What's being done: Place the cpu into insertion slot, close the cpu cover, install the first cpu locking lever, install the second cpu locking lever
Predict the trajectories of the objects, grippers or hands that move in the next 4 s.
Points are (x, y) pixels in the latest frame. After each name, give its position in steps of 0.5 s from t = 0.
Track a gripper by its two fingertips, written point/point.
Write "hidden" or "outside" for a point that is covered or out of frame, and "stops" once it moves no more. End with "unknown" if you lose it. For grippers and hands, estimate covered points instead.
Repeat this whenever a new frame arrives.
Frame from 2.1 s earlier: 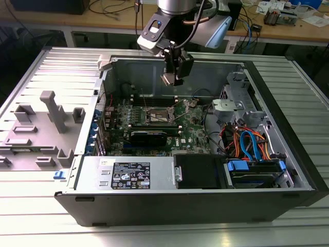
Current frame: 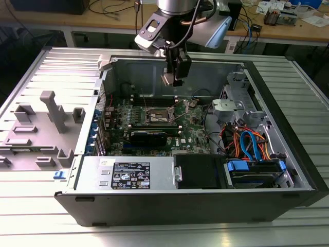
gripper: (177, 84)/(171, 74) (177, 84)/(171, 74) (177, 84)/(171, 74) (177, 85)/(171, 74) (176, 86)/(171, 75) (175, 87)/(170, 77) (172, 87)/(168, 77) stops

